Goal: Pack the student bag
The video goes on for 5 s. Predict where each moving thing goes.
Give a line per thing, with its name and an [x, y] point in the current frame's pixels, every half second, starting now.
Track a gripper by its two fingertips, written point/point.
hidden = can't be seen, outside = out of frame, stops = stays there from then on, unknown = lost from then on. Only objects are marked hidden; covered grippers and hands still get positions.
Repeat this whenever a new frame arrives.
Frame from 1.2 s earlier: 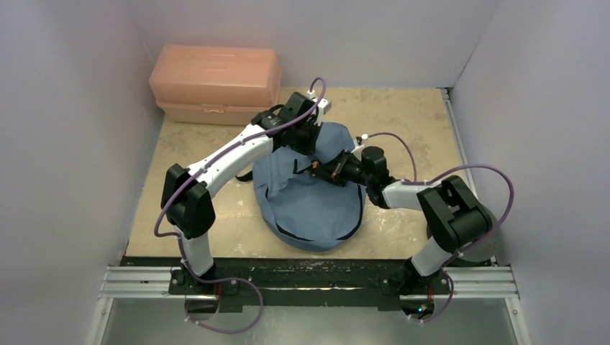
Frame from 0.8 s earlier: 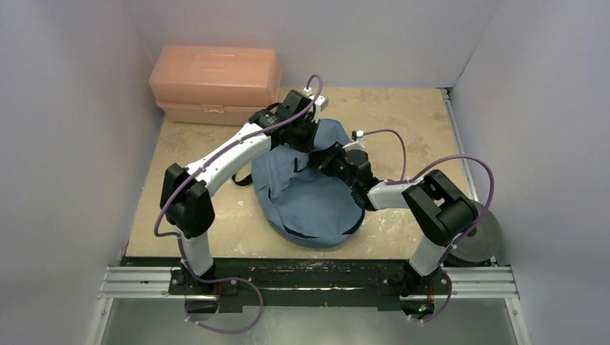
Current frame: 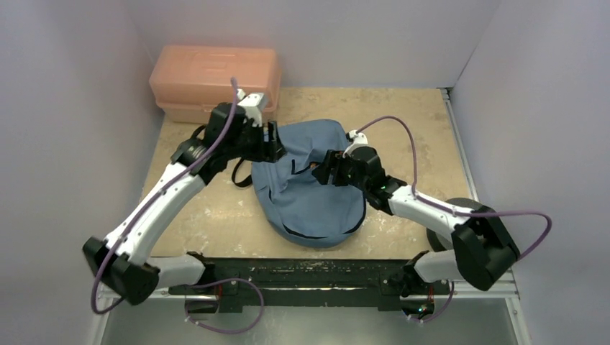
blue backpack: [309, 184] [309, 184] [309, 184] [309, 184] [309, 184] [310, 184] [312, 184] [312, 184] [310, 180] [306, 167] [302, 155]
robot's left gripper: [269, 149]/[287, 152] [249, 188]/[269, 186] [253, 195]/[271, 192] [271, 182]/[286, 181] [281, 181]/[288, 183] [283, 180]/[283, 180] [284, 180]/[284, 180] [283, 182]/[283, 182] [281, 179]/[299, 186] [315, 217]/[321, 243] [319, 200]/[319, 200]
robot's right gripper: [313, 172]/[330, 171] [286, 150]/[300, 145] [289, 166]/[295, 164] [287, 169]/[287, 169] [294, 171]/[294, 171] [338, 154]/[338, 154] [356, 159]/[356, 159] [355, 167]/[372, 171] [352, 210]/[372, 219] [349, 212]/[349, 212] [360, 150]/[381, 155]

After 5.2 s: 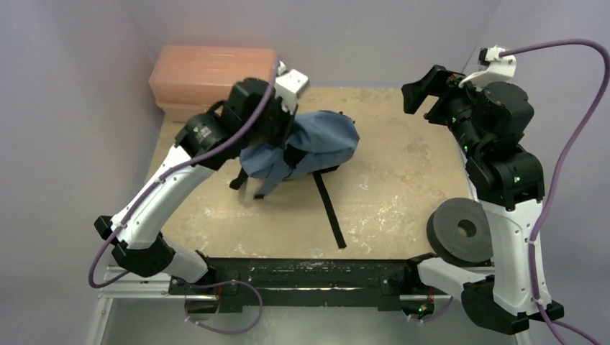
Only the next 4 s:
blue backpack: [300, 149] [316, 162] [305, 142] [301, 142] [299, 143] [297, 143] [288, 142] [293, 143] [296, 143]
robot's left gripper: [296, 129]/[296, 129] [310, 97]/[310, 97] [303, 99]/[303, 99] [282, 84]/[304, 84] [262, 87]/[287, 92] [284, 127]/[291, 128] [275, 123]/[284, 123] [279, 147]/[293, 147] [245, 130]/[265, 133]
robot's right gripper: [403, 85]/[436, 91] [353, 141]/[375, 144] [337, 135]/[355, 137] [322, 134]/[338, 137] [327, 129]/[346, 131] [298, 122]/[310, 120] [288, 105]/[298, 104] [294, 135]/[308, 136] [321, 114]/[341, 114]

